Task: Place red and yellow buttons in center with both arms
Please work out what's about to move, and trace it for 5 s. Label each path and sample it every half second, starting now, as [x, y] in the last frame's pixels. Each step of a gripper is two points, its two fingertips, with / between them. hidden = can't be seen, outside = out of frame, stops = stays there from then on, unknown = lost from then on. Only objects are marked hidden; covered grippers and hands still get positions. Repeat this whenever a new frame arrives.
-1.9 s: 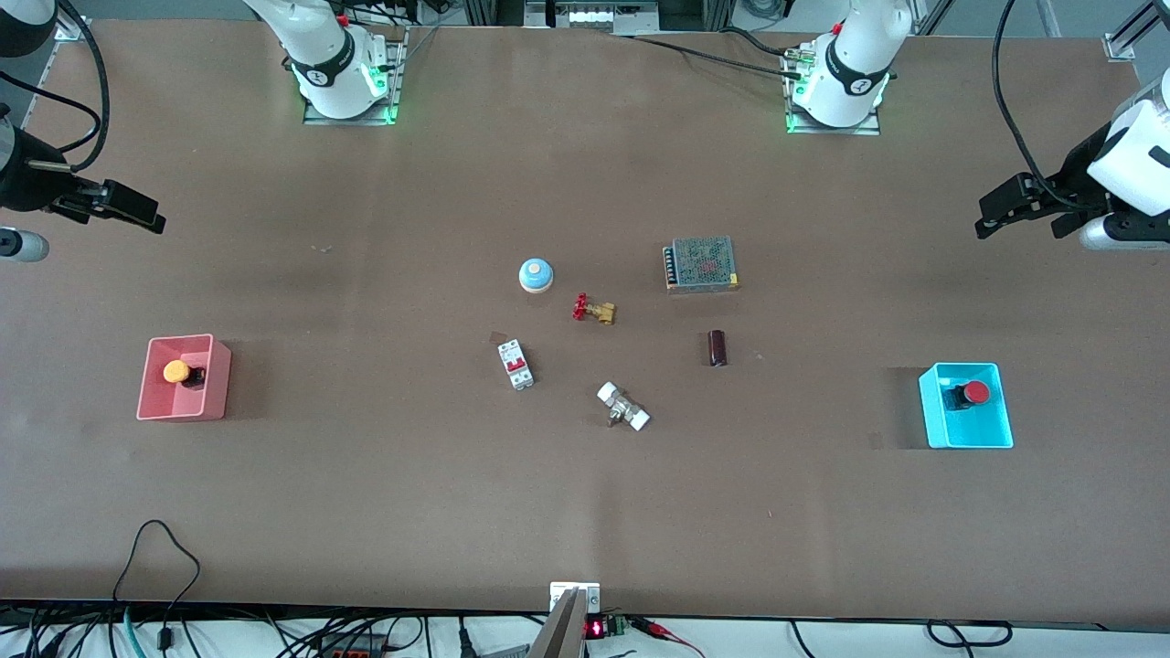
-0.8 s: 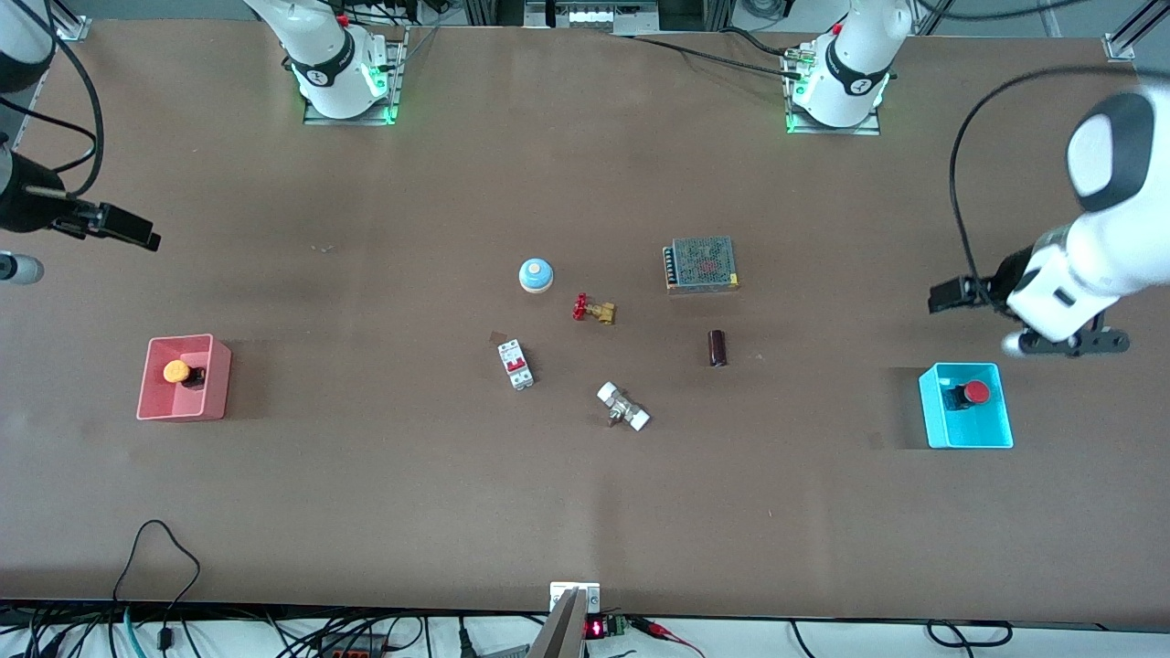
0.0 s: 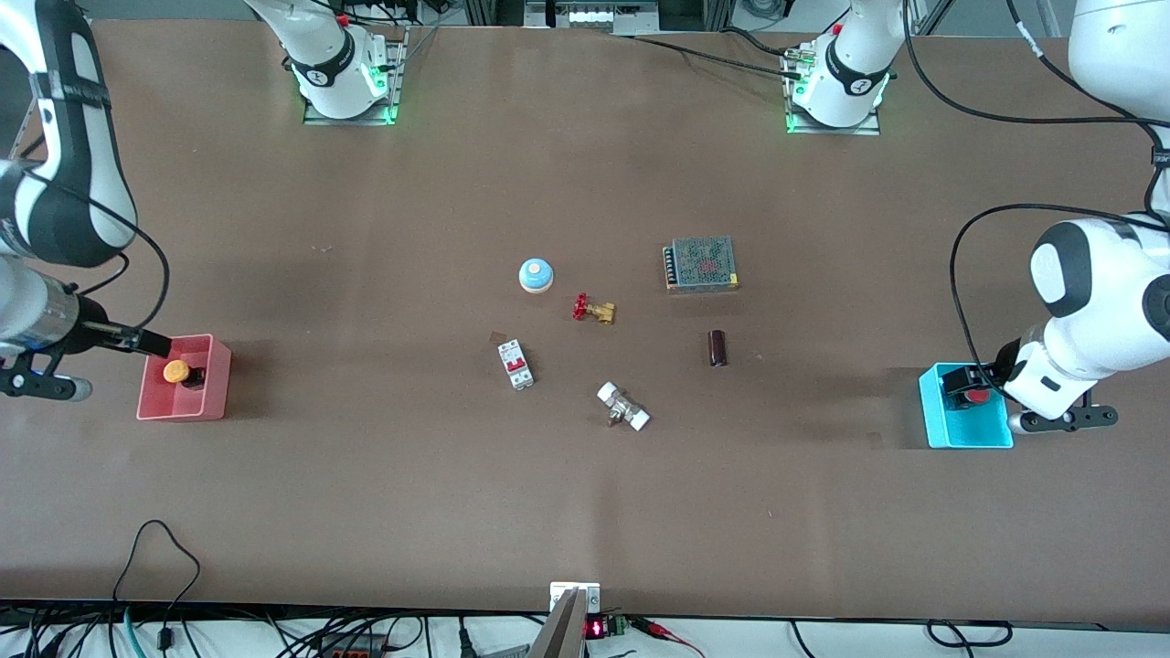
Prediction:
yellow push button: [183, 373] [183, 373] [183, 373] [183, 373] [183, 373] [183, 373] [182, 375] [177, 375] [169, 353] [232, 335] [312, 347]
red push button: [971, 395] [971, 395] [971, 395] [971, 395] [971, 395] [971, 395] [971, 395] [971, 395] [981, 394] [985, 370] [883, 328]
robot's left gripper: [947, 389]/[1000, 384] [951, 389]/[1001, 381] [945, 390]/[994, 383] [944, 393]/[993, 390] [944, 393]/[990, 391] [943, 393]/[985, 390] [949, 391]/[982, 390] [956, 392]/[974, 392] [969, 399]/[987, 399] [968, 366]/[988, 368] [869, 321]/[888, 321]
robot's right gripper: [101, 339]/[163, 350] [116, 369]/[176, 376] [124, 375]/[180, 383] [135, 367]/[190, 375] [141, 367]/[195, 375] [152, 370]/[189, 375] [160, 372]/[184, 375] [150, 374]/[174, 377] [127, 345]/[154, 346] [200, 328]/[226, 329] [288, 340]/[312, 342]

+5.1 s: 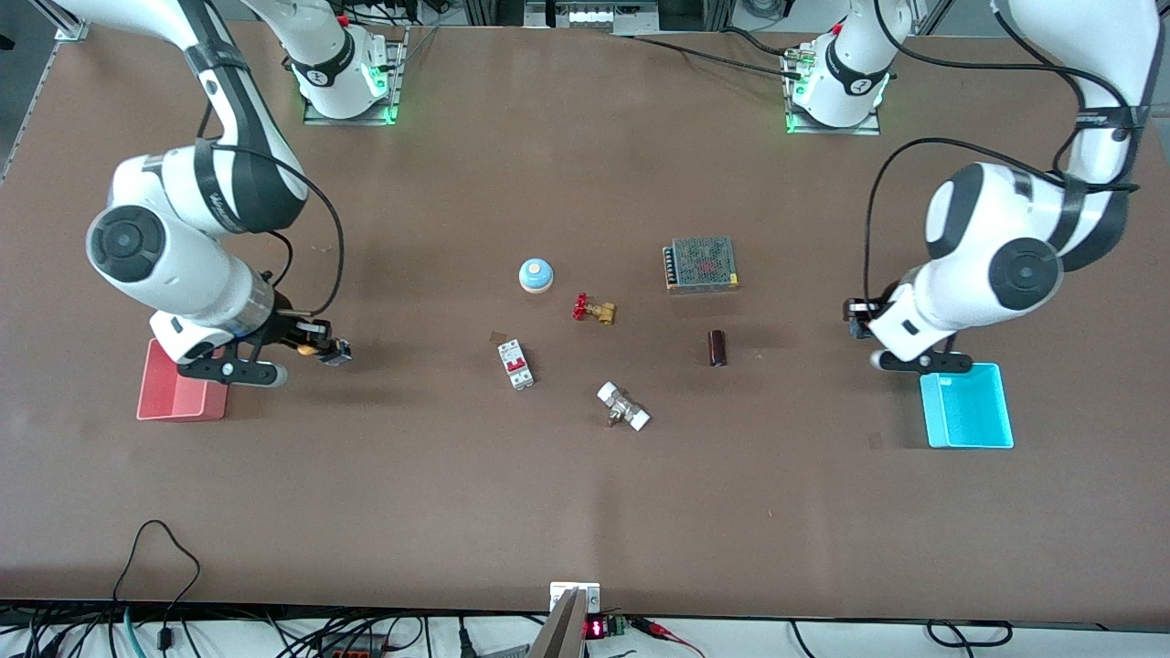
yellow push button: [325, 349] [364, 353] [376, 346] [380, 343] stops
red push button: [867, 322] [826, 316] [814, 328] stops
robot's left gripper: [855, 317]/[874, 317] [819, 308]/[836, 308] [806, 325]/[822, 325] [801, 328]/[817, 328] [792, 328]/[831, 328] [824, 335]/[876, 335] [935, 339]/[996, 333] [977, 307]/[1046, 302] [987, 305]/[1057, 299] [992, 284]/[1064, 279] [996, 268]/[1070, 267]
robot's right gripper: [297, 343]/[321, 346] [338, 348]/[361, 352] [355, 340]/[376, 344] [355, 339]/[377, 344] [358, 338]/[380, 343] [352, 336]/[387, 343] [338, 343]/[388, 355] [307, 345]/[360, 356] [127, 266]/[191, 273] [51, 236]/[120, 244] [63, 240]/[132, 247]

